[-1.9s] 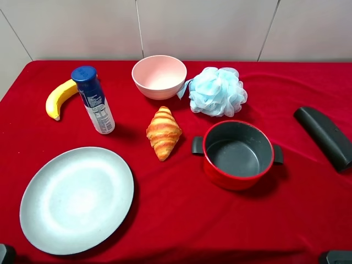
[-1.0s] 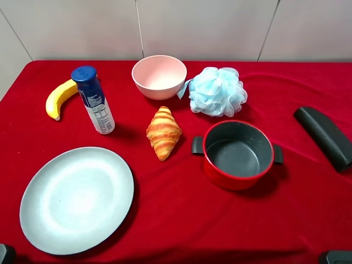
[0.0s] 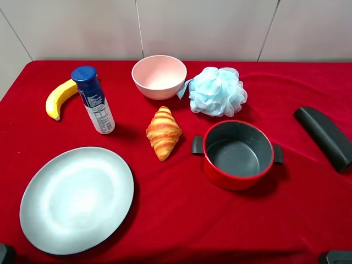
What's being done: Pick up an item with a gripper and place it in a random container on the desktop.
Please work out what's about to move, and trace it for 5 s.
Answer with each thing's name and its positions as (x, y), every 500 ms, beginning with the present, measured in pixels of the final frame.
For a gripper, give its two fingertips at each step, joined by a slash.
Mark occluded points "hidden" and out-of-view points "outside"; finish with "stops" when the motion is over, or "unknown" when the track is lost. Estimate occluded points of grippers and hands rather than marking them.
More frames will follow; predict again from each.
blue and white bottle: (93, 100) (93, 100) (93, 100) (93, 100) (93, 100) (93, 100) (94, 100) (94, 100) (93, 99) (93, 97) (100, 84)
black robot gripper: outside outside (38, 97)/(17, 83) (69, 102)/(52, 85) (99, 108)/(87, 87) (109, 113)/(98, 92) (111, 114)/(101, 95) (108, 112)/(100, 97) (107, 110)/(100, 98) (105, 108)/(99, 98) (112, 95)/(106, 84)

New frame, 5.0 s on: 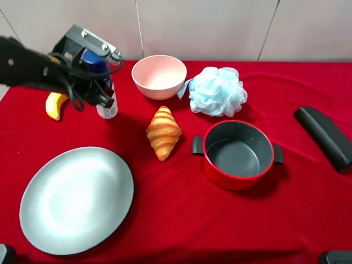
blue and white bottle: (101, 83) (131, 56) (174, 32) (211, 37) (240, 57) (262, 85) (255, 111) (249, 129) (246, 136) stops
black robot gripper: (112, 94)/(107, 83) (140, 67)/(134, 57) (184, 45)/(179, 35) (218, 55)/(215, 43) (249, 77)/(246, 62) (269, 108)/(267, 93) (263, 133)/(261, 118) (257, 150)/(256, 135) (254, 156)/(253, 141) stops

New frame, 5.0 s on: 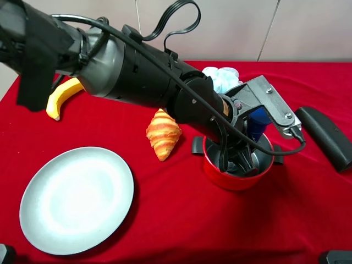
black robot gripper: (254, 157)/(254, 140) (260, 160)/(261, 138) (264, 153)/(274, 139) (273, 123)/(290, 100) (257, 114)/(265, 88) (144, 122)/(144, 91) (79, 147)/(52, 116) outside outside outside outside

